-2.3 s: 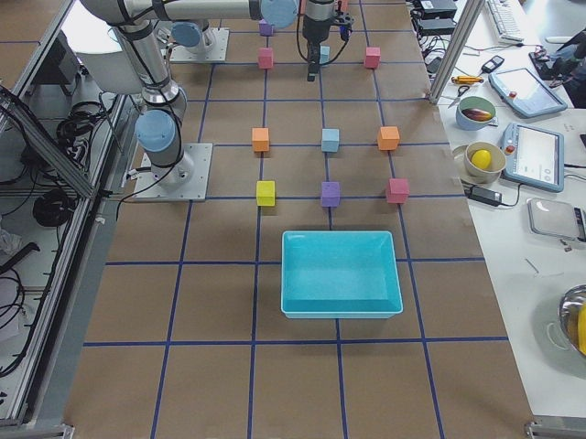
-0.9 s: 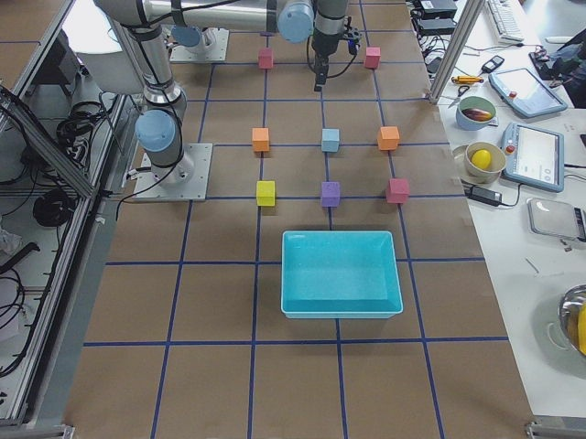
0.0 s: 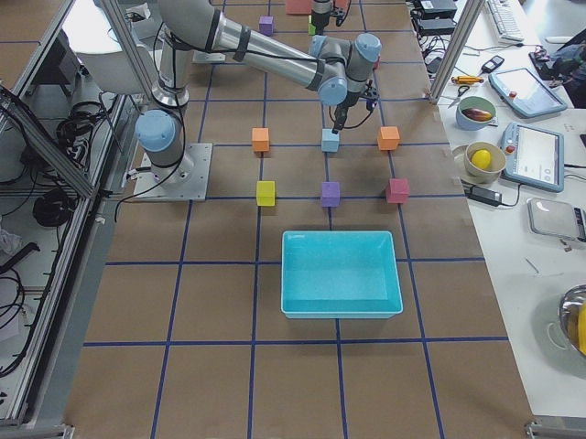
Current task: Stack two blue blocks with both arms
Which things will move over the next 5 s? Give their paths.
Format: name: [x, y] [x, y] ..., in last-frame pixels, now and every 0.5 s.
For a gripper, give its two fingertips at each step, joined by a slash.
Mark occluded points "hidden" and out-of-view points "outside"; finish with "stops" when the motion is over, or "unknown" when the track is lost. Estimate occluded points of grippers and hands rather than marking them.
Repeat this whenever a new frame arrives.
light blue block: [331, 140] [333, 136] [335, 133] [340, 124] [349, 107] [357, 93] stops
left gripper: [335, 134]/[336, 123] [336, 135]/[337, 125] [337, 136]/[338, 126] [342, 129]/[342, 119] [351, 112]/[351, 103] [359, 97]/[359, 88] [358, 100]/[358, 91] [359, 102]/[359, 92] [361, 102]/[361, 91] [349, 100]/[349, 90] [335, 98]/[335, 89]
right gripper: [319, 42]/[319, 34] [319, 46]/[319, 38] [320, 50]/[320, 42] [322, 50]/[322, 42] [326, 43]/[326, 36] [331, 37]/[331, 30] [340, 35]/[340, 27] [349, 34]/[349, 27] [357, 38]/[357, 31] [358, 53]/[359, 45] [359, 68]/[359, 60]

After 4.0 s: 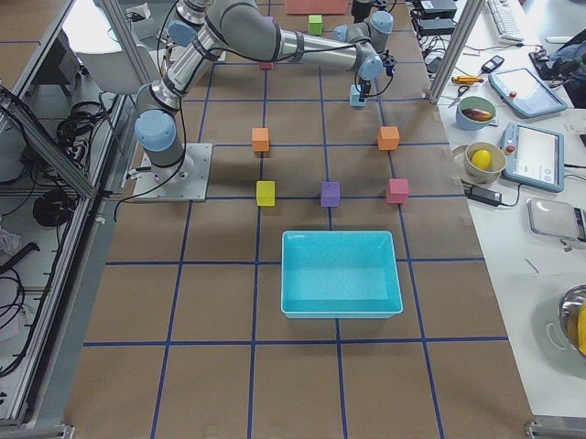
left gripper: [362, 102]/[362, 91] [348, 100]/[348, 90] [334, 98]/[334, 89] [321, 97]/[322, 87] [315, 94]/[316, 85] [310, 91]/[311, 82] [304, 88]/[305, 80] [301, 88]/[302, 80] stops
right gripper: [358, 38]/[358, 31] [358, 54]/[359, 46] [359, 69]/[359, 61] [359, 84]/[360, 74] [358, 87]/[359, 77] stops

